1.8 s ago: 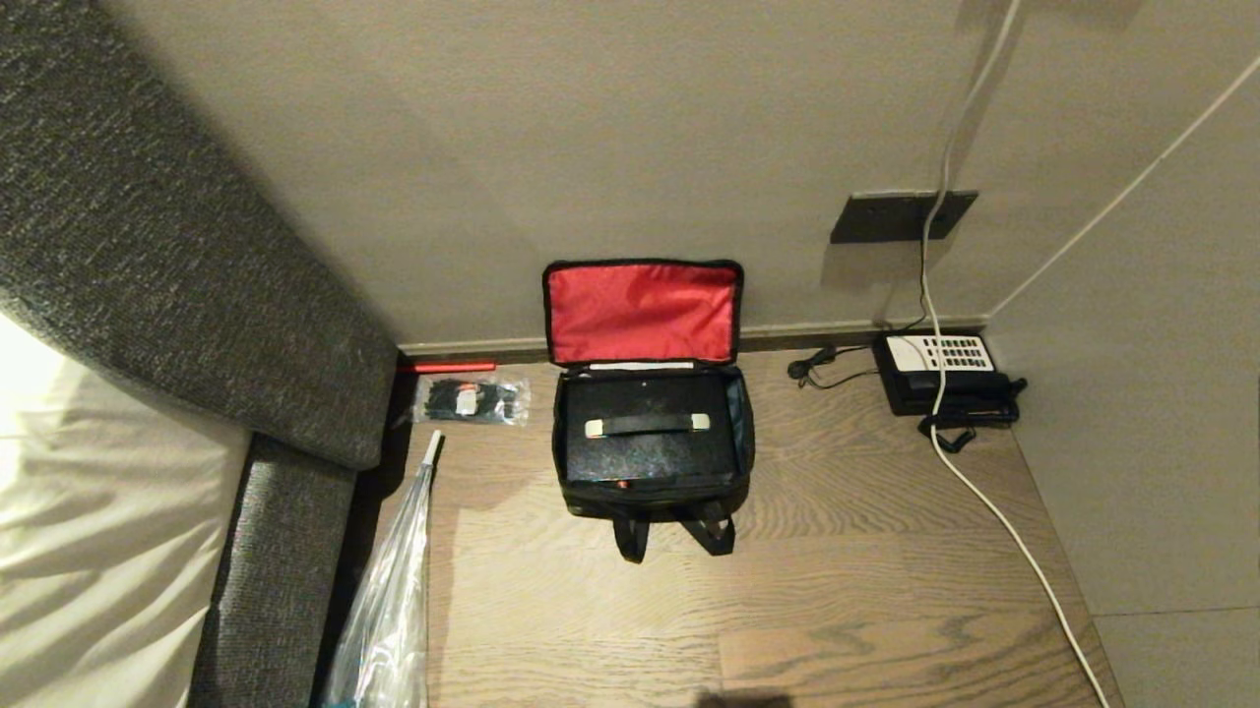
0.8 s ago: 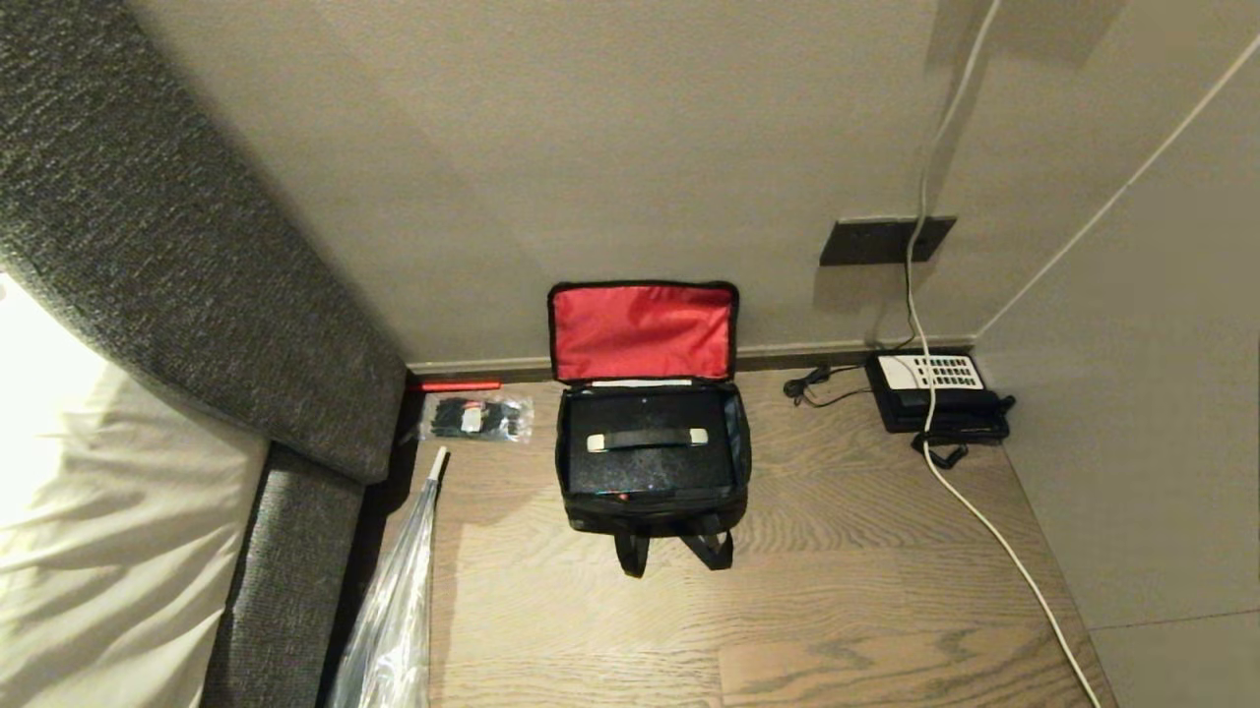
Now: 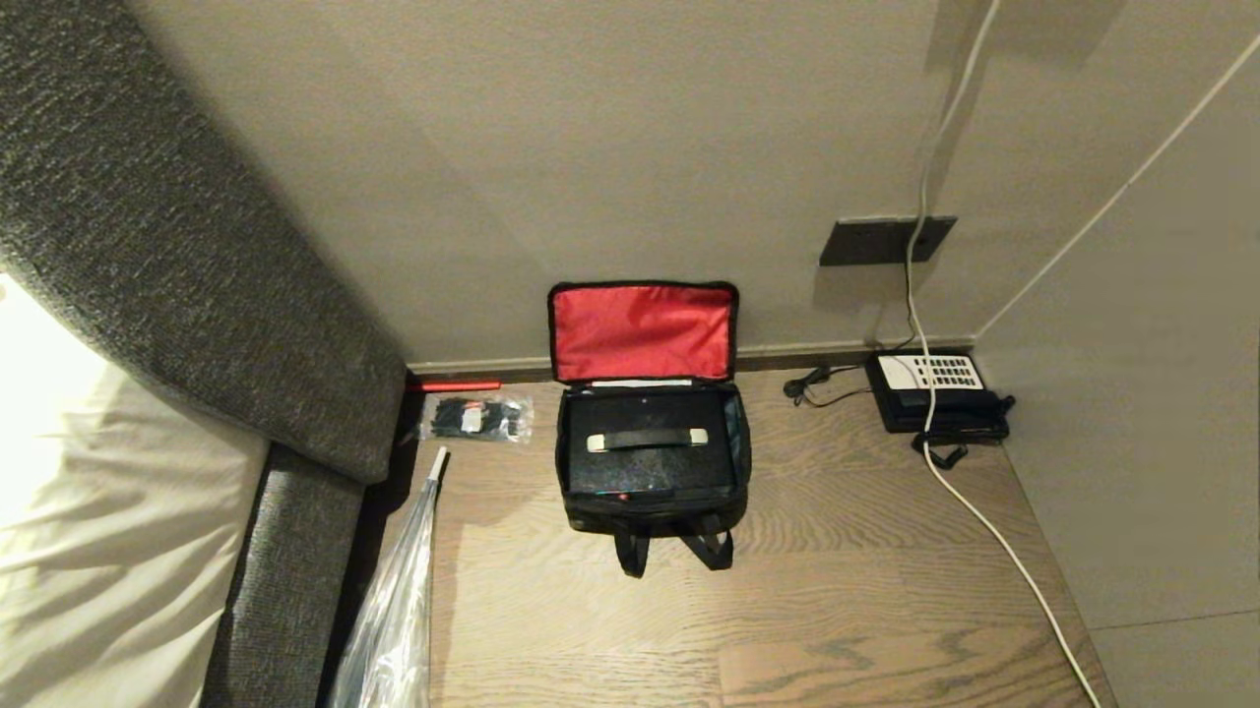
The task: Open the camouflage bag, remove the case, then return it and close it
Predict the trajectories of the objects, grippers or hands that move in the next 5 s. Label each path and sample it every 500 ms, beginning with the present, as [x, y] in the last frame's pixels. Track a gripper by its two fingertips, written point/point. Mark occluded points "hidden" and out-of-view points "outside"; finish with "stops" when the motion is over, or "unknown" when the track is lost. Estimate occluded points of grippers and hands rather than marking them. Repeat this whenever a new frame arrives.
camouflage bag with red lining: [648, 415] [680, 413] [699, 411] [698, 422] [697, 433] [696, 423] [695, 411] stops
black case with handle: [648, 450] [677, 448] [695, 446] [695, 457] [695, 468] [694, 459] [693, 446] stops
robot's right gripper: outside outside outside outside outside outside outside outside outside [1248, 558]/[1250, 558] [889, 347]/[908, 342]

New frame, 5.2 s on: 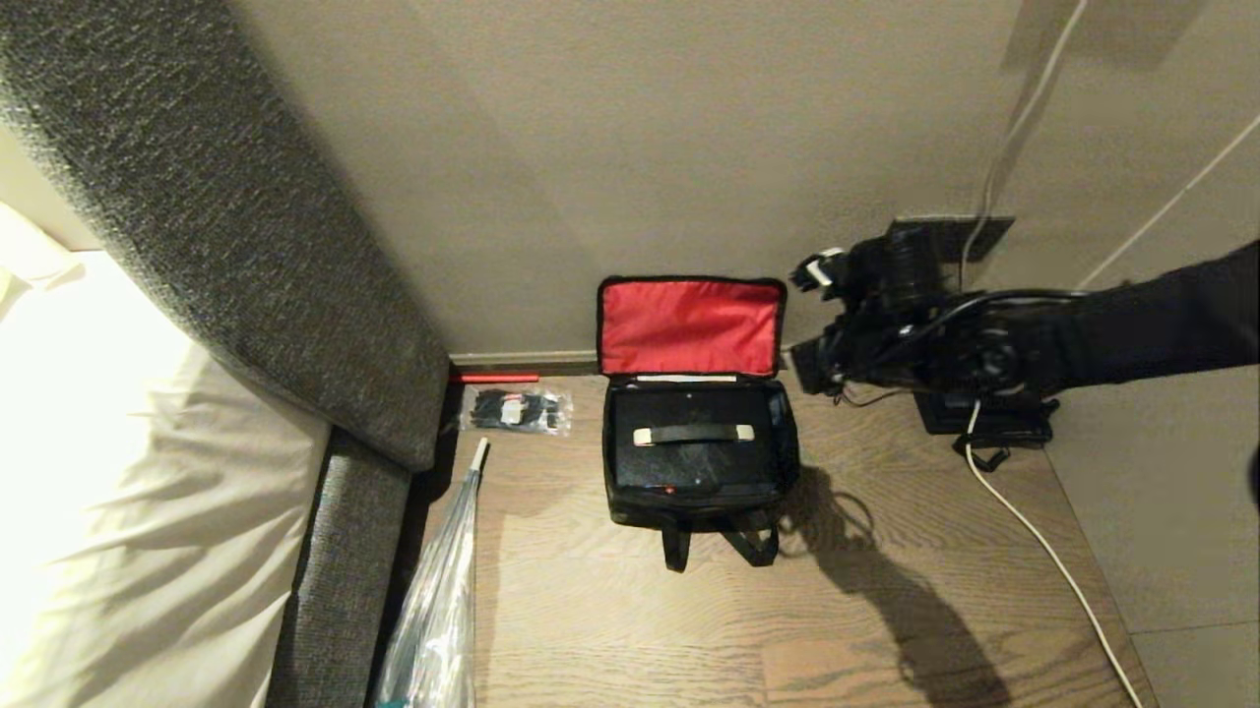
robot's right gripper: [789, 363]/[825, 347] [718, 424]/[758, 380] [706, 422]/[723, 363] [694, 448]/[710, 391] [694, 447]/[708, 391] [705, 456]/[717, 399] [711, 462]/[725, 404] [696, 467]/[710, 403] [694, 454]/[710, 390] stops

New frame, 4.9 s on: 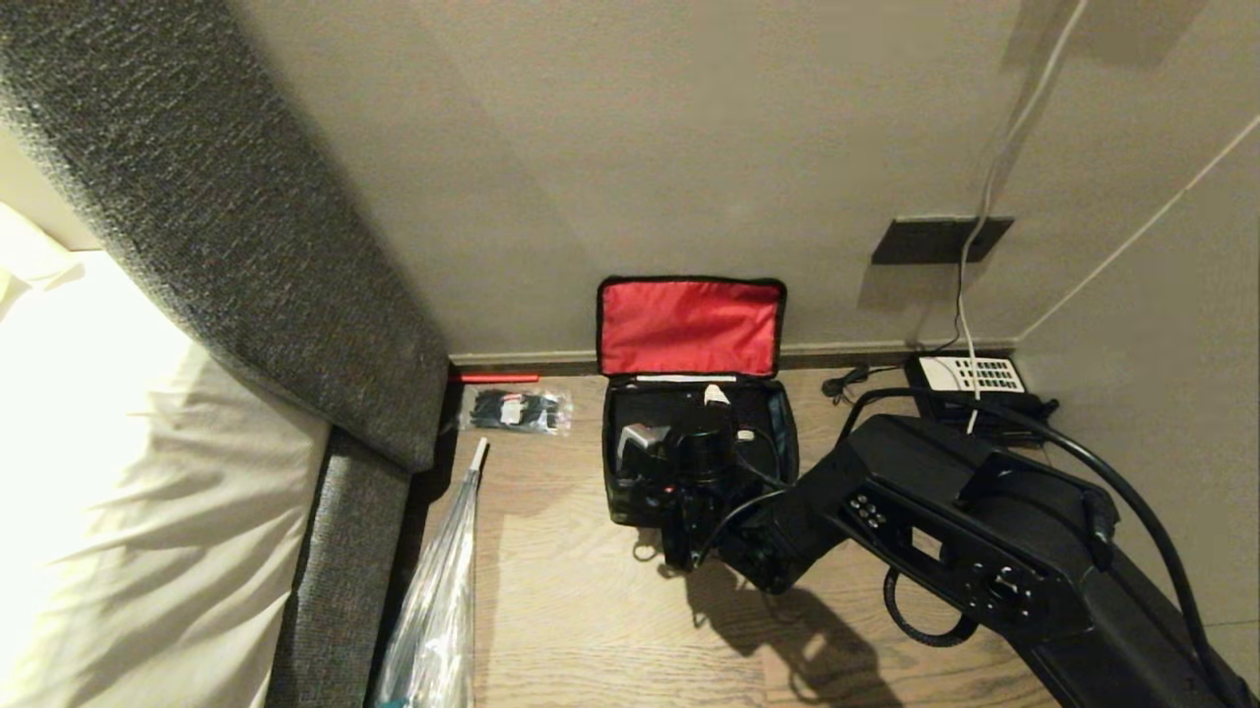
robot's right gripper: [693, 457]/[708, 393] [693, 460]/[708, 396] [692, 463]/[707, 400] [695, 477]/[706, 414] [698, 457]/[705, 397] [705, 469]/[711, 409] [704, 466]/[710, 407] [704, 460]/[711, 402] [704, 441]/[716, 386] stops

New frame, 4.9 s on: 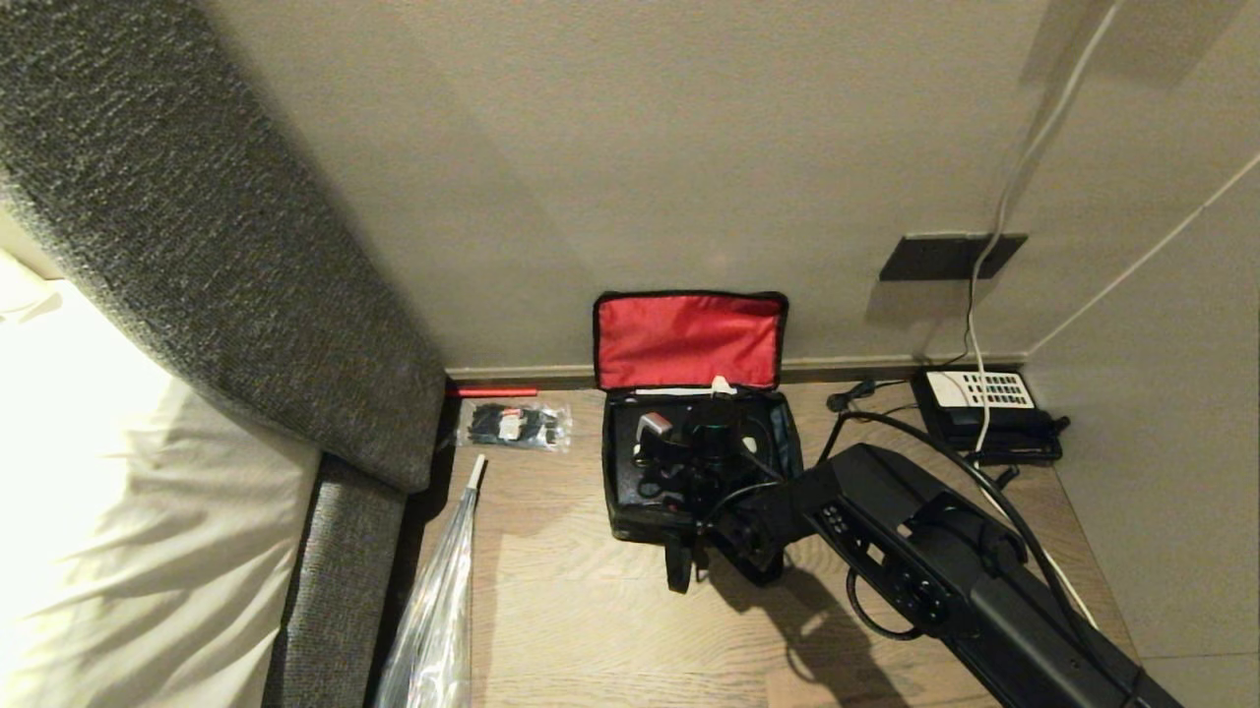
camouflage bag with red lining: [697, 423] [697, 421] [705, 419] [702, 420] [699, 421] [699, 421] [699, 421] [699, 420] [697, 407] [697, 403] [700, 380]
black case with handle: [695, 458] [697, 454] [705, 450] [702, 451] [699, 452] [699, 452] [699, 452] [699, 452] [697, 441] [697, 436] [699, 417]
robot's right gripper: [704, 434]/[718, 379] [710, 426]/[716, 398] [712, 417]/[713, 413] [704, 425]/[707, 411] [700, 446]/[708, 405] [700, 459]/[710, 405] [701, 437]/[716, 376] stops

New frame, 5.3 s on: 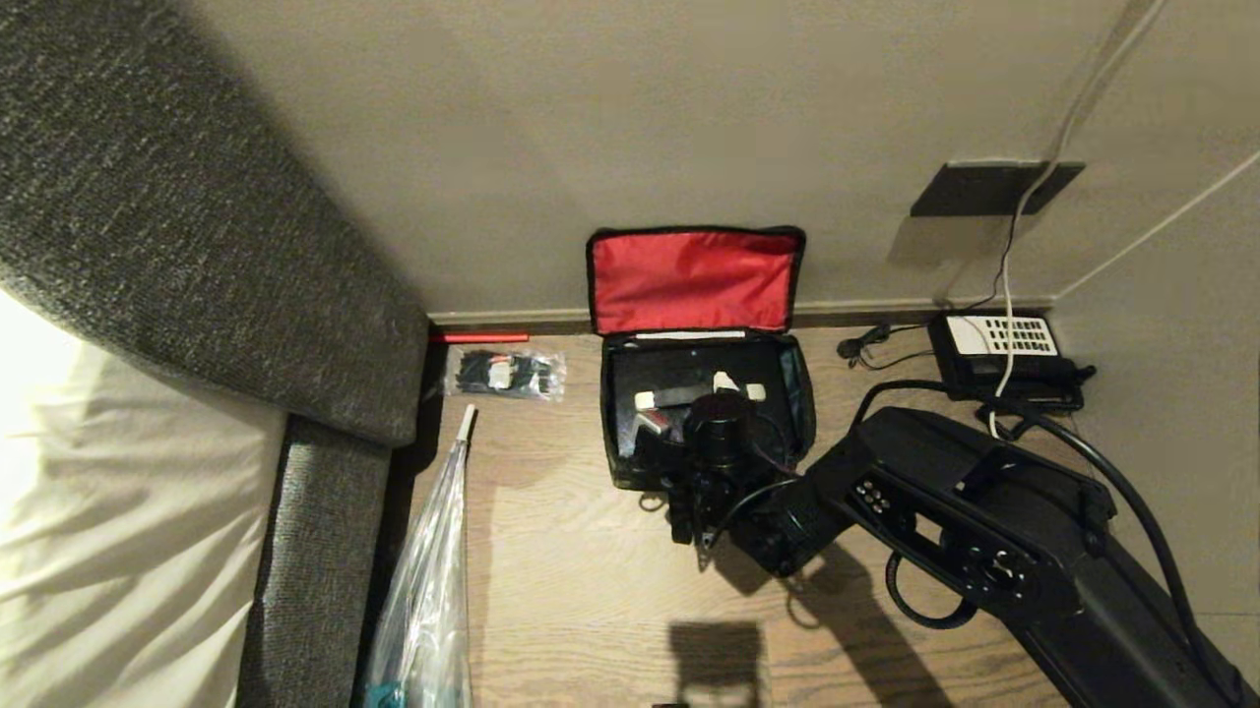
camouflage bag with red lining: [703, 364] [703, 358] [703, 356] [703, 356] [702, 352] [701, 350] [701, 350] [701, 350] [704, 347] [708, 339] [692, 348]
black case with handle: [701, 403] [702, 399] [703, 397] [702, 397] [701, 394] [701, 391] [701, 391] [701, 391] [704, 387] [708, 370] [695, 373]
robot's right gripper: [700, 441]/[716, 379] [700, 428]/[716, 366] [701, 398]/[716, 337] [705, 393]/[715, 337] [708, 385]/[720, 332] [717, 382]/[732, 330] [723, 381]/[729, 358] [721, 375]/[722, 372] [715, 353]/[716, 350] [710, 326]/[711, 322] [697, 328]/[699, 324]

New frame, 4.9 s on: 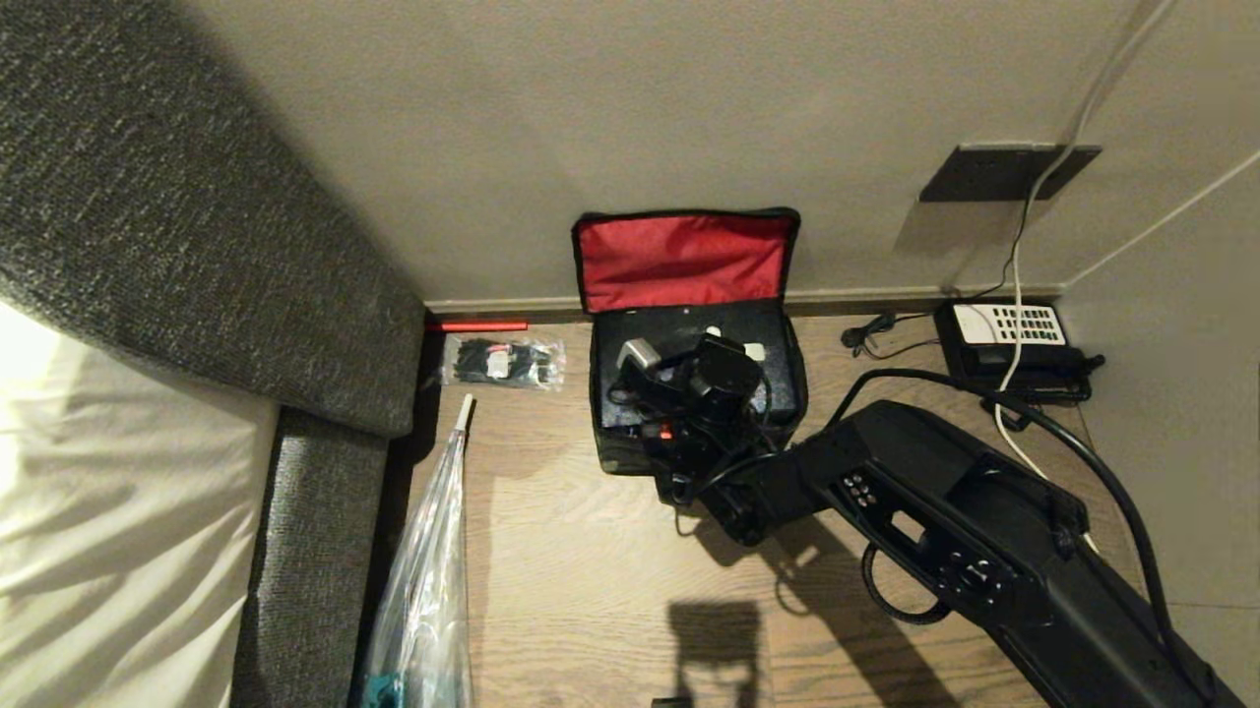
black case with handle: [697, 372] [687, 378] [689, 389] [687, 396] [687, 393] [689, 373] [685, 370] [688, 389] [688, 403] stops
robot's right gripper: [699, 325]/[701, 321] [693, 327]/[695, 322] [691, 344]/[693, 340] [689, 365]/[690, 361] [690, 353]/[692, 350] [692, 325]/[695, 321] [689, 321]/[692, 317] [692, 349]/[695, 345] [699, 374]/[700, 370] [694, 394]/[704, 370] [685, 419]/[698, 374]

